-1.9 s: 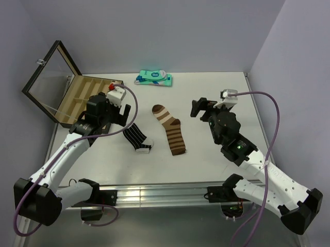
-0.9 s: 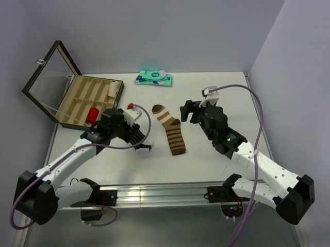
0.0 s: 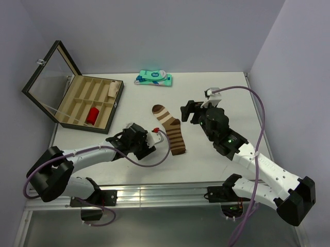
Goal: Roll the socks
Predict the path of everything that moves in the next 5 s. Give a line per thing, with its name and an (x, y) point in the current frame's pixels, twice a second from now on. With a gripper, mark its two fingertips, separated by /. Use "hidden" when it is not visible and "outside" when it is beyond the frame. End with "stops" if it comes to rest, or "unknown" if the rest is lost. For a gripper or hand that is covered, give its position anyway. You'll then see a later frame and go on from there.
black striped sock: (138, 138) (138, 138) (138, 138) (138, 138) (140, 144) (141, 150) (141, 153) (141, 153) (141, 153) (140, 152) (139, 149)
robot's left gripper: (144, 144)/(148, 153) (146, 144)/(150, 152) (146, 145)/(149, 152) (145, 146)/(146, 148) (148, 150)/(148, 151) (145, 159)/(145, 159) (143, 161)/(143, 161) (144, 161)/(144, 161) (144, 161)/(144, 161) (144, 161)/(144, 161) (141, 150)/(143, 153)
robot's right gripper: (182, 107)/(198, 106) (182, 107)/(198, 106) (182, 107)/(198, 106) (183, 107)/(199, 106) (180, 115)/(194, 112) (162, 145)/(171, 137) (145, 160)/(152, 151) (142, 161)/(147, 154) (144, 162)/(147, 157) (145, 159)/(146, 159) (146, 158)/(146, 158)

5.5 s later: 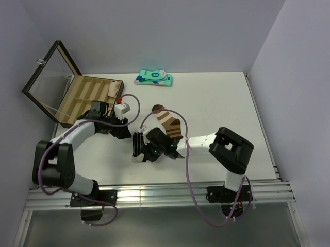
black striped sock: (139, 147) (140, 142) (142, 141) (144, 140) (146, 140) (147, 144) (147, 150) (148, 152) (145, 154) stops
robot's left gripper: (127, 132)/(131, 136) (129, 135)/(134, 143) (140, 147)/(143, 157) (144, 150)/(145, 160) (147, 153)/(147, 156) (149, 159)/(149, 160) (146, 161)/(146, 161) (147, 160)/(147, 161) (143, 164)/(143, 164) stops
robot's right gripper: (145, 157)/(145, 157) (143, 154)/(143, 154) (146, 155)/(146, 155) (148, 155)/(148, 155) (149, 155)/(149, 155) (151, 148)/(157, 149) (170, 137)/(177, 139) (166, 143)/(172, 140) (151, 163)/(156, 157) (142, 170)/(147, 163) (142, 169)/(147, 162)

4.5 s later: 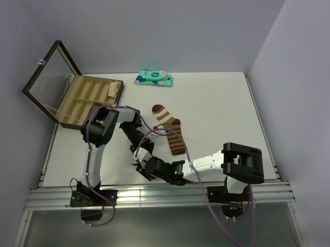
robot's left gripper: (142, 163)/(143, 163) (142, 164)/(142, 164) (141, 164)/(141, 164) (141, 163)/(142, 163) (139, 140)/(141, 141) (125, 124)/(129, 127) (135, 137)/(139, 147) (143, 150)/(144, 160) (145, 155)/(146, 160) (150, 157)/(150, 158) (148, 158)/(148, 159)
robot's right gripper: (142, 171)/(147, 163) (142, 169)/(147, 162) (142, 166)/(147, 160) (144, 165)/(144, 165) (149, 167)/(149, 167) (146, 161)/(146, 161) (147, 160)/(147, 160) (151, 159)/(151, 159) (151, 159)/(151, 159) (155, 155)/(161, 155) (170, 140)/(177, 140)

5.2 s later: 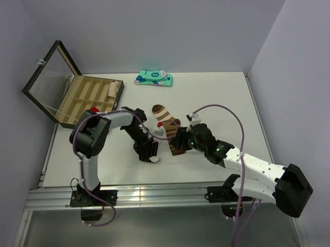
black striped sock: (149, 153) (145, 159) (142, 160) (142, 160) (142, 160) (144, 157) (144, 152) (145, 150) (146, 150) (147, 150) (149, 151)
robot's left gripper: (147, 159)/(147, 160) (143, 166)/(143, 166) (140, 167)/(140, 167) (140, 168)/(140, 168) (139, 157)/(140, 158) (132, 132)/(133, 133) (127, 121)/(132, 126) (135, 137)/(139, 146) (145, 149)/(147, 159) (147, 151)/(148, 157) (151, 155)/(151, 156)
robot's right gripper: (170, 142)/(178, 141) (152, 163)/(158, 156) (140, 170)/(144, 163) (143, 168)/(144, 167) (144, 166)/(145, 166) (147, 163)/(148, 163) (145, 158)/(146, 157) (148, 156)/(148, 155) (149, 156)/(149, 155) (149, 155)/(150, 155) (156, 154)/(161, 154)

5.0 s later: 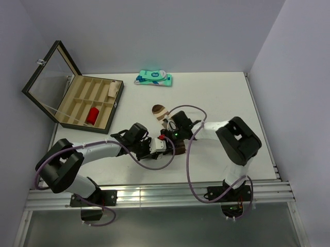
black striped sock: (150, 151) (146, 155) (145, 160) (143, 162) (141, 163) (140, 162) (142, 162) (145, 162) (146, 159) (145, 156) (146, 156)
robot's left gripper: (151, 155)/(151, 157) (149, 157)/(149, 158) (146, 163)/(146, 163) (143, 167)/(143, 167) (143, 166)/(143, 167) (142, 166)/(142, 167) (143, 159)/(143, 160) (133, 137)/(135, 138) (116, 118)/(121, 121) (137, 140)/(140, 150) (145, 148)/(147, 158)
robot's right gripper: (158, 153)/(163, 153) (174, 137)/(180, 137) (162, 156)/(168, 151) (145, 166)/(151, 158) (144, 172)/(149, 164) (143, 168)/(145, 165) (145, 167)/(147, 164) (150, 167)/(152, 165) (151, 162)/(152, 161) (149, 160)/(150, 159) (150, 159)/(152, 158)

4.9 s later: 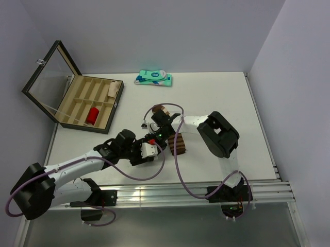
robot's left gripper: (145, 149)/(146, 159) (147, 152)/(148, 158) (149, 155)/(149, 155) (148, 155)/(148, 155) (148, 154)/(148, 154) (147, 157)/(147, 157) (146, 159)/(146, 159) (146, 159)/(146, 159) (143, 156)/(144, 157) (137, 135)/(140, 136) (123, 125)/(129, 125)
robot's right gripper: (150, 159)/(152, 158) (150, 159)/(152, 158) (152, 158)/(157, 156) (161, 146)/(168, 145) (163, 148)/(171, 145) (151, 161)/(158, 153) (142, 164)/(148, 156) (143, 164)/(148, 156) (142, 162)/(146, 157) (142, 160)/(145, 156) (139, 155)/(142, 152)

